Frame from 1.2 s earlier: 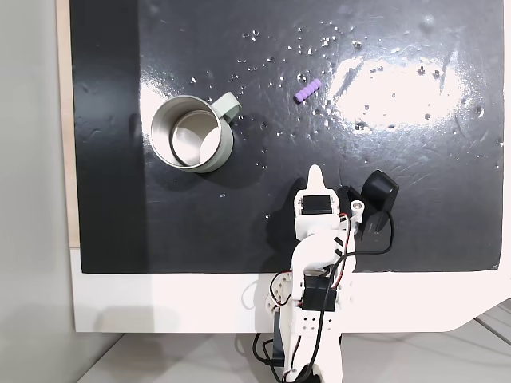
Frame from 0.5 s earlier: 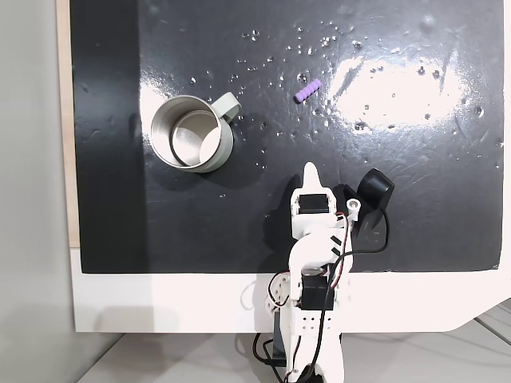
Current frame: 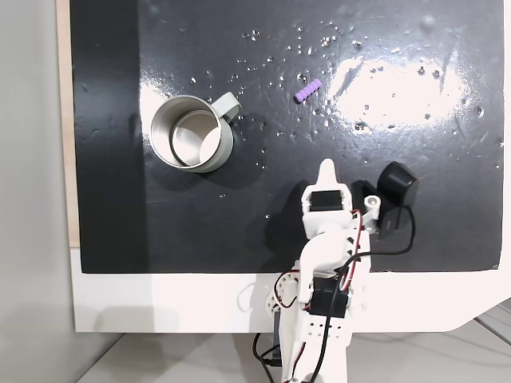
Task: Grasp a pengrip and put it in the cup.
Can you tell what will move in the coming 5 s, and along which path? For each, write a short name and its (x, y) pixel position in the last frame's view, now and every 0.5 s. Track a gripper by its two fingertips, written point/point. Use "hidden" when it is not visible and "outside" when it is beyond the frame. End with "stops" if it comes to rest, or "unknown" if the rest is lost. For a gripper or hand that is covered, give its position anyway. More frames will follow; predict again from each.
gripper: (336, 163)/(336, 163) (347, 126)/(347, 126) (340, 90)/(336, 83) (333, 89)/(321, 69) (326, 93)/(314, 75) (319, 90)/(310, 77) (320, 93)/(311, 82) (320, 95)/(319, 94) (301, 86)/(301, 86) (256, 107)/(256, 106) (211, 103)/(211, 103)

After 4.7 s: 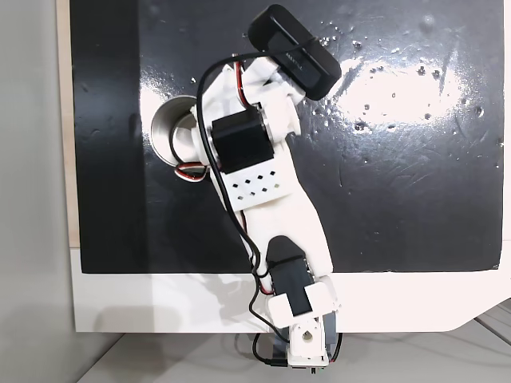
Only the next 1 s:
gripper: (243, 106)/(243, 106) (193, 110)/(193, 109) (190, 112)/(168, 99)

